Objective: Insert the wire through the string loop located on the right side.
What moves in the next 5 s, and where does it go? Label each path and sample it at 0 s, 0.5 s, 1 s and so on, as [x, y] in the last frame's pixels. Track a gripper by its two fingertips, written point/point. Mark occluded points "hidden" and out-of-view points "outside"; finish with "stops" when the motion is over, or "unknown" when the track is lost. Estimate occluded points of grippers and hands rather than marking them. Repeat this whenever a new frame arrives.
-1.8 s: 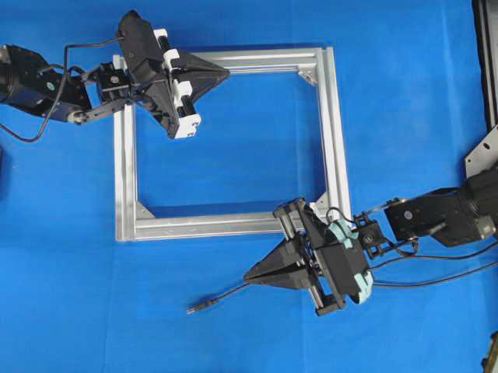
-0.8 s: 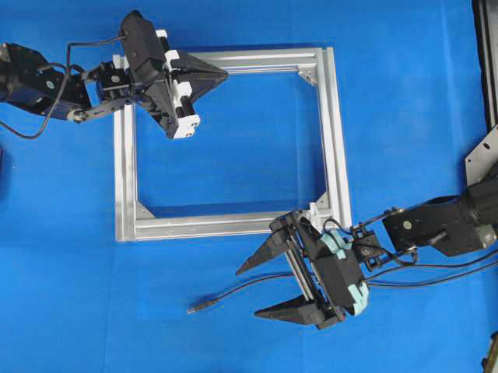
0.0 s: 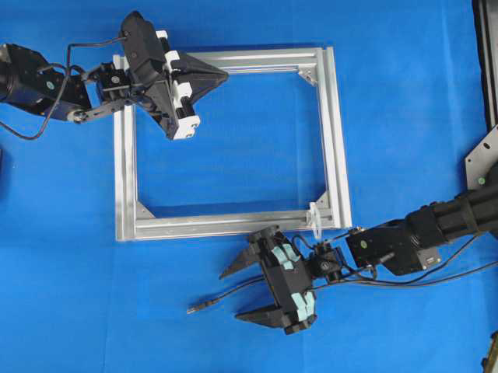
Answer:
black wire with plug: [342, 281] [342, 283] [342, 282] [341, 283] [341, 283] [341, 283] [342, 283] [368, 270] [400, 246] [417, 236] [414, 219]
robot's right gripper: [234, 322]/[220, 279] [228, 298]/[227, 297] [228, 298]/[228, 296] [230, 299]/[229, 298] [231, 299]/[230, 298] [231, 299]/[231, 298] [231, 299]/[231, 298] [275, 288]/[275, 286] [347, 267]/[346, 265] [386, 250]/[386, 249] [380, 236]/[380, 235]

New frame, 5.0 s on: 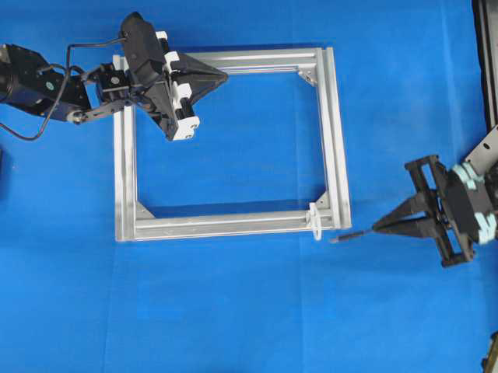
black wire with plug: [414, 218] [411, 199] [411, 199] [411, 199] [411, 199] [411, 200] [404, 202] [393, 207] [386, 211] stops
robot's left gripper: [225, 80]/[226, 83] [226, 81]/[227, 84] [226, 81]/[227, 84] [226, 81]/[227, 84] [226, 81]/[228, 84] [226, 81]/[227, 84] [226, 81]/[228, 84] [227, 81]/[228, 84] [227, 85]/[228, 88] [236, 139]/[237, 142] [229, 232]/[228, 235]
robot's right gripper: [379, 233]/[379, 232] [372, 208]/[372, 207] [372, 208]/[372, 207] [372, 208]/[372, 207] [372, 209]/[372, 208] [372, 209]/[372, 208] [367, 211]/[367, 210] [332, 218]/[332, 217] [319, 220]/[319, 219] stops

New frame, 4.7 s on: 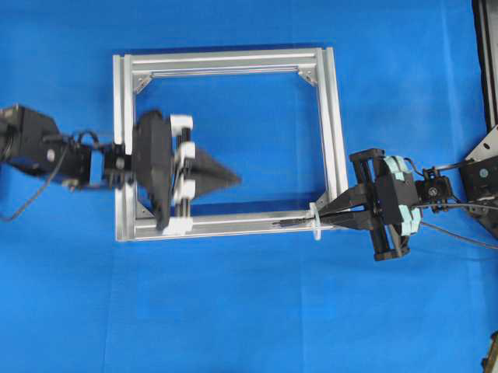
robot's left gripper: [236, 182]/[236, 186] [228, 237]/[227, 241] [271, 231]/[271, 234] [298, 219]/[298, 224] [299, 200]/[295, 254] [296, 202]/[292, 255] [292, 205]/[288, 256] [292, 205]/[288, 256] [292, 205]/[288, 256] [292, 206]/[288, 254] [291, 222]/[290, 230]

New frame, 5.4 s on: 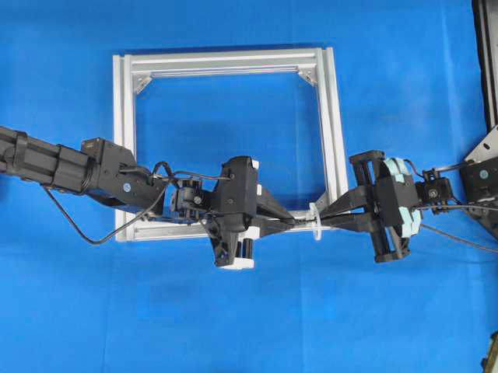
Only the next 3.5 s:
black wire with plug: [385, 213] [373, 222] [357, 232] [328, 240] [310, 234] [309, 231] [314, 227] [314, 227]
robot's left gripper: [290, 223]/[290, 230] [280, 222]/[279, 230] [233, 224]/[232, 232] [171, 227]/[169, 234] [130, 223]/[127, 231] [125, 213]/[119, 235] [129, 195]/[116, 245] [137, 196]/[122, 247]
robot's right gripper: [320, 224]/[319, 219] [329, 240]/[322, 195] [332, 240]/[324, 194] [332, 240]/[324, 193] [332, 240]/[324, 193] [332, 240]/[324, 193] [333, 240]/[325, 194] [346, 235]/[337, 185]

